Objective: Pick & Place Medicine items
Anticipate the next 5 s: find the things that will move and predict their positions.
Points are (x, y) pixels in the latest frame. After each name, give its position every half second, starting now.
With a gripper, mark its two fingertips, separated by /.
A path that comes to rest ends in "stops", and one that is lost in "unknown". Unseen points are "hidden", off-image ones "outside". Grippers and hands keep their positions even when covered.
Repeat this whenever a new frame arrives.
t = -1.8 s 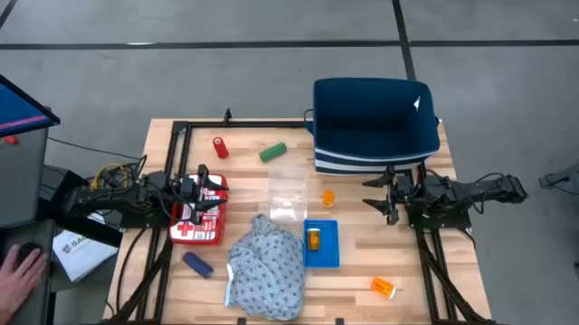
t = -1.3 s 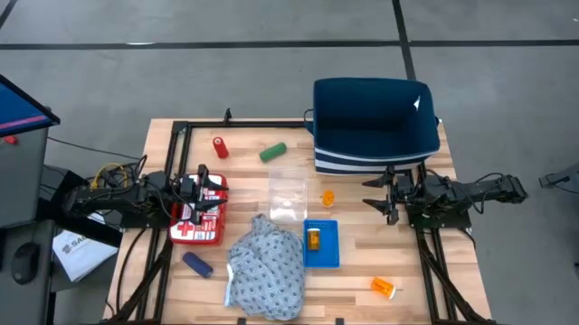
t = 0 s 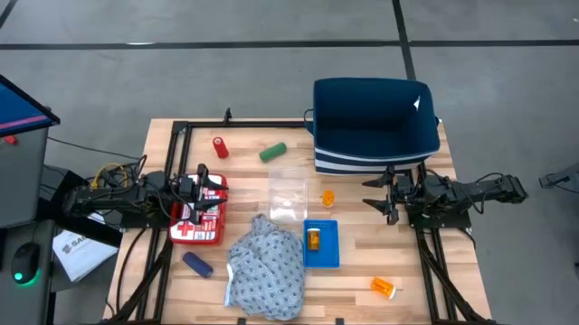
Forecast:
robot's right gripper: (362, 198)/(362, 184) (362, 198)/(362, 184) (362, 198)/(362, 184) (362, 198)/(362, 184) (364, 196)/(363, 182) (365, 195)/(364, 181) (365, 195)/(364, 181) (365, 194)/(364, 182) (367, 204)/(362, 195) (367, 211)/(363, 200) (371, 216)/(365, 205)

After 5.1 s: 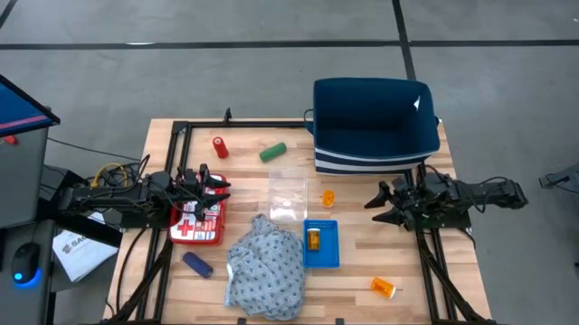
robot's left gripper: (232, 186)/(231, 195) (230, 179)/(230, 186) (230, 180)/(230, 187) (226, 179)/(224, 187) (221, 193)/(215, 202) (218, 248)/(209, 251) (225, 232)/(211, 236) (219, 276)/(201, 281) (220, 257)/(204, 264) (194, 269)/(178, 274) (173, 269)/(154, 273)
robot's right gripper: (371, 218)/(365, 208) (371, 217)/(363, 207) (373, 228)/(363, 221) (370, 243)/(361, 236) (362, 260)/(354, 253) (357, 269)/(349, 262) (359, 277)/(349, 268) (356, 270)/(347, 262) (340, 257)/(330, 244) (316, 292)/(307, 275) (291, 286)/(284, 269)

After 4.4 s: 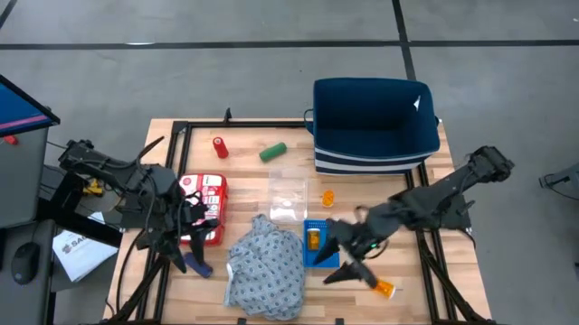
patterned light blue hospital gown: (266, 271) (266, 271) (266, 271) (266, 271) (267, 274) (267, 276) (265, 276) (259, 272) (254, 271) (252, 258) (251, 242)
robot's left gripper: (200, 268)/(184, 273) (175, 270)/(156, 274) (173, 269)/(153, 273) (173, 269)/(154, 273) (176, 270)/(157, 274) stops
robot's right gripper: (322, 284)/(313, 267) (296, 290)/(287, 273) (279, 273)/(271, 257) (275, 258)/(266, 244) (280, 267)/(271, 254) (279, 269)/(271, 258) (271, 265)/(270, 264) (266, 259)/(266, 259) (265, 261)/(265, 261) (264, 259)/(264, 259) (262, 239)/(262, 239)

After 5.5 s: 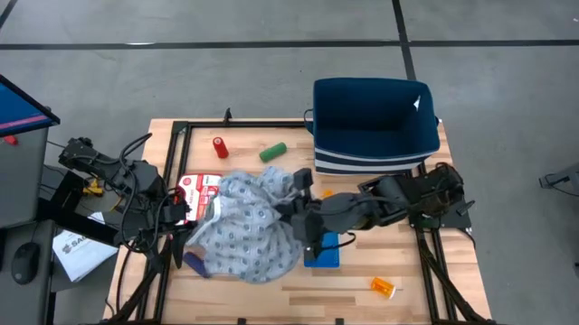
patterned light blue hospital gown: (250, 227) (269, 158) (294, 92) (337, 54) (354, 82) (365, 95) (364, 108) (364, 121) stops
robot's left gripper: (177, 270)/(160, 274) (178, 269)/(161, 274) (185, 266)/(168, 272) (203, 257)/(187, 266) (232, 241)/(221, 253) (249, 215)/(242, 228) (249, 213)/(243, 226) (249, 213)/(243, 226) (250, 211)/(244, 224) (254, 197)/(249, 211) (253, 194)/(249, 208)
robot's right gripper: (273, 209)/(273, 209) (295, 147)/(295, 147) (324, 81)/(324, 81) (372, 38)/(372, 38) (379, 72)/(379, 72) (380, 90)/(380, 90) (370, 117)/(370, 117) (368, 133)/(368, 132) (371, 129)/(379, 121) (368, 114)/(375, 107) (344, 197)/(340, 187)

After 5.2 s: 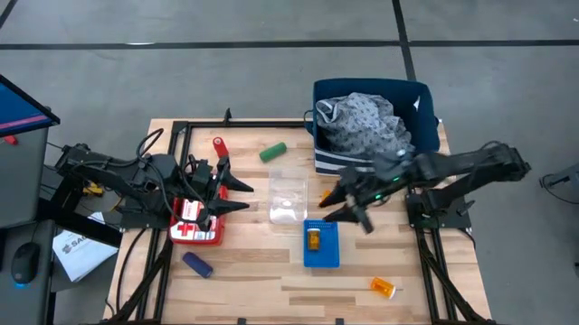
robot's left gripper: (254, 191)/(250, 205) (255, 187)/(252, 201) (243, 159)/(246, 173) (227, 145)/(232, 155) (221, 139)/(225, 148) (219, 146)/(224, 154) stops
robot's right gripper: (322, 219)/(318, 207) (322, 243)/(311, 233) (324, 247)/(314, 238) (323, 245)/(313, 236) (324, 246)/(315, 237) (322, 245)/(314, 236) stops

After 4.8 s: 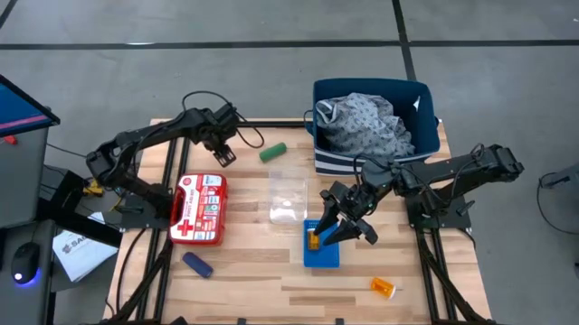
red bandage roll: hidden hidden hidden hidden hidden hidden hidden hidden (244, 153) (280, 174) (279, 178)
robot's left gripper: (218, 145)/(223, 152) (220, 139)/(227, 149) (220, 138)/(227, 148) (219, 140)/(226, 150) (219, 140)/(227, 149) (219, 140)/(227, 149) (217, 145)/(224, 154) (219, 145)/(221, 148) (240, 154)/(240, 154) (273, 176)/(273, 176) (276, 178)/(276, 179)

